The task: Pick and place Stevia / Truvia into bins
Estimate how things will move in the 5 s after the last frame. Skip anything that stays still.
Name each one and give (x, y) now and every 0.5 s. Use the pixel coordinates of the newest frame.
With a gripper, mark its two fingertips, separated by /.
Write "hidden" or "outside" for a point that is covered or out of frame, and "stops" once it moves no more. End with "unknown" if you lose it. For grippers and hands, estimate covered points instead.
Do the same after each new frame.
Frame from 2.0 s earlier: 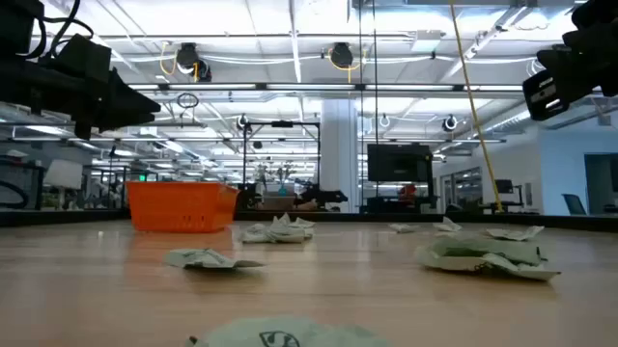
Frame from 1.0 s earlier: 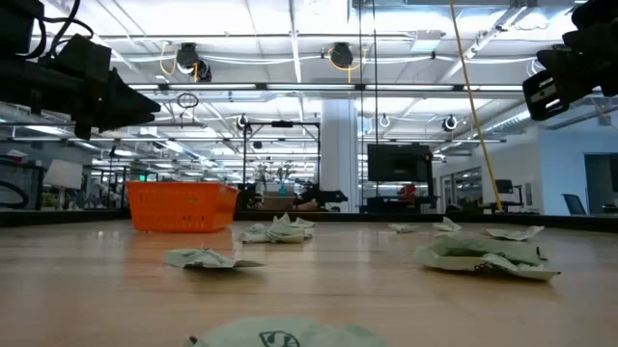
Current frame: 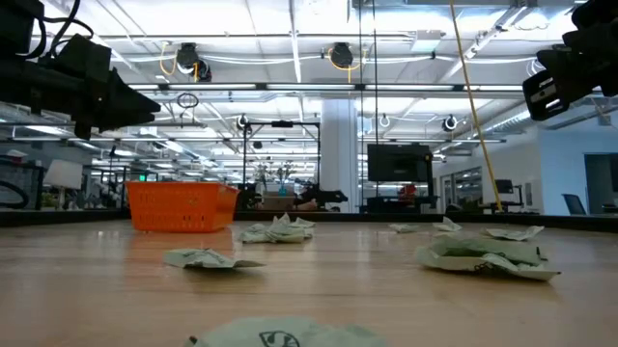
robot's left gripper: (155, 116)/(161, 108) (155, 116)/(161, 108) (155, 116)/(161, 108) (155, 116)/(161, 108) (155, 116)/(161, 108) (155, 116)/(161, 108) (155, 116)/(161, 108) (155, 115)/(161, 110) (156, 113)/(161, 108) (154, 86)/(160, 85) (150, 23)/(159, 21)

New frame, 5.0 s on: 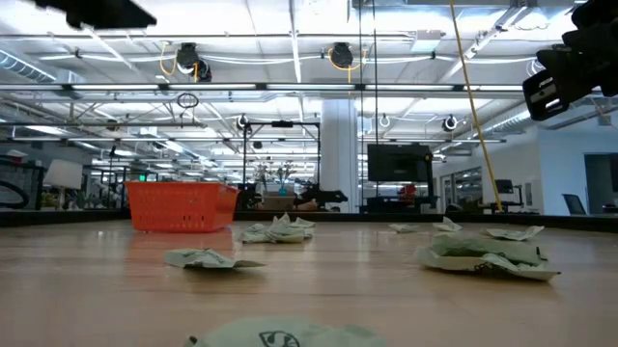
robot's left gripper: (150, 23)/(159, 21) (180, 8)/(189, 8) (209, 14)/(215, 13) (216, 22)/(221, 22) (219, 21)/(224, 18) (218, 22)/(224, 19) (218, 23)/(224, 19) (218, 23)/(224, 19) (220, 13)/(226, 8) (223, 14)/(231, 8) (257, 63)/(263, 57)
robot's right gripper: (564, 61)/(542, 75) (564, 61)/(542, 74) (564, 61)/(542, 74) (564, 61)/(542, 74) (564, 61)/(542, 74) (536, 58)/(520, 68) (537, 58)/(520, 68) (537, 57)/(520, 68) outside outside (438, 8)/(437, 13)

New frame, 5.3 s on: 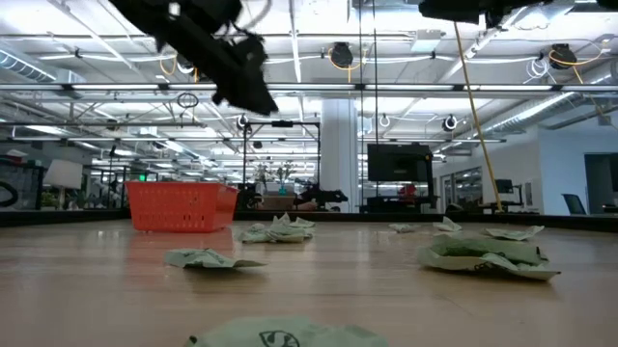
small green sweetener packet: (301, 225) (301, 225) (301, 225) (308, 224) (315, 223) (315, 223) (315, 223) (315, 223) (309, 223) (300, 223) (295, 223)
robot's left gripper: (271, 115)/(278, 112) (287, 190)/(295, 189) (296, 211)/(305, 210) (295, 220)/(296, 220) (302, 193)/(302, 192) (309, 203)/(316, 201) (309, 210)/(318, 209) (314, 210)/(318, 210) (308, 220)/(308, 220) (301, 214)/(301, 215) (293, 220)/(298, 224)
robot's right gripper: (420, 4)/(423, 9) (430, 83)/(432, 82) (425, 48)/(426, 52) (413, 85)/(415, 88) (383, 95)/(385, 100) (375, 118)/(378, 123) (375, 154)/(378, 157) (370, 146)/(373, 149) stops

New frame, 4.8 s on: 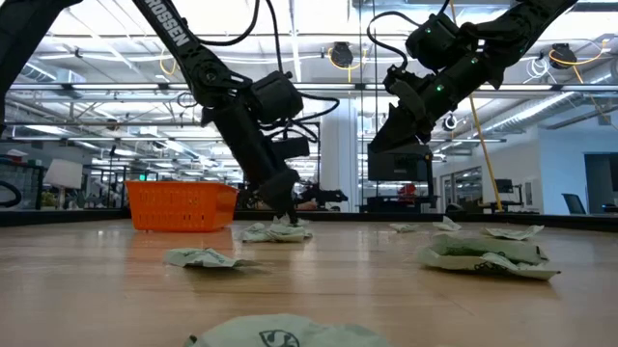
small green sweetener packet: (296, 223) (295, 224) (293, 224) (287, 225) (288, 224) (294, 223) (244, 163) hidden hidden hidden hidden
robot's left gripper: (292, 217)/(296, 220) (294, 223)/(299, 226) (294, 216)/(294, 216) (272, 148)/(273, 148) (281, 215)/(280, 220) (290, 229)/(289, 233) (257, 167)/(257, 167) (179, 195)/(177, 196) (194, 187)/(190, 192) (221, 172)/(218, 175) (263, 140)/(264, 143)
robot's right gripper: (368, 145)/(372, 148) (368, 144)/(371, 147) (368, 144)/(371, 147) (368, 144)/(371, 147) (368, 144)/(371, 147) (368, 144)/(371, 147) (365, 139)/(368, 143) (364, 139)/(368, 142) (364, 139)/(368, 142) (361, 133)/(364, 136) (358, 130)/(361, 133)

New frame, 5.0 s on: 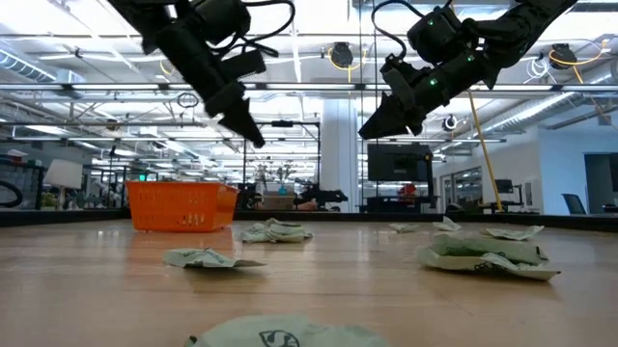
crumpled green sweetener packet: (280, 227) (280, 227) (280, 227) (280, 227) (293, 222) (233, 131) hidden hidden hidden hidden hidden
robot's left gripper: (263, 140)/(264, 143) (267, 101)/(272, 104) (246, 84)/(250, 87) (243, 88)/(247, 90) (241, 89)/(245, 92) (243, 75)/(250, 79) (250, 66)/(257, 69) (238, 84)/(242, 88) (135, 94)/(131, 85) outside outside
robot's right gripper: (358, 130)/(361, 133) (328, 119)/(330, 122) (284, 197)/(291, 198) (298, 235)/(303, 233) (296, 219)/(297, 219) (239, 137)/(240, 138) (210, 163)/(214, 166) (213, 127)/(219, 131) (236, 89)/(240, 92) (242, 88)/(246, 90) (242, 88)/(246, 90)

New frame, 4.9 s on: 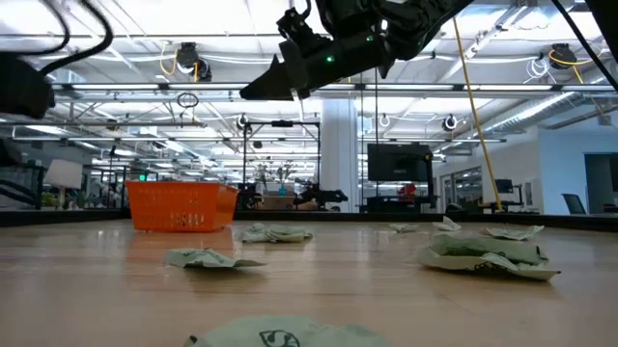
pale green sweetener packet: hidden hidden (82, 147) (177, 112) hidden hidden hidden hidden hidden hidden hidden
bent green sweetener packet: (447, 226) (447, 226) (447, 226) (447, 226) (447, 226) (447, 226) (447, 226) (439, 224) (380, 114) (291, 89) (214, 149)
flat green sweetener packet: (405, 228) (405, 228) (405, 228) (405, 228) (405, 228) (405, 228) (405, 228) (405, 228) (379, 230) (371, 230) (371, 230)
robot's left gripper: outside outside (132, 110)/(131, 110) (188, 137)/(187, 138) (202, 166)/(201, 168) (234, 144)/(235, 146) (244, 137)/(245, 140) (248, 134)/(249, 136) (242, 131)/(244, 134) (222, 93)/(225, 97) (194, 52)/(198, 54)
robot's right gripper: (242, 88)/(246, 90) (243, 89)/(246, 91) (242, 90)/(246, 95) (255, 134)/(258, 139) (279, 145)/(280, 148) (411, 159)/(414, 159) (433, 204)/(438, 203) (434, 231)/(440, 230) (356, 121)/(356, 121) (295, 66)/(295, 66) (210, 139)/(210, 139)

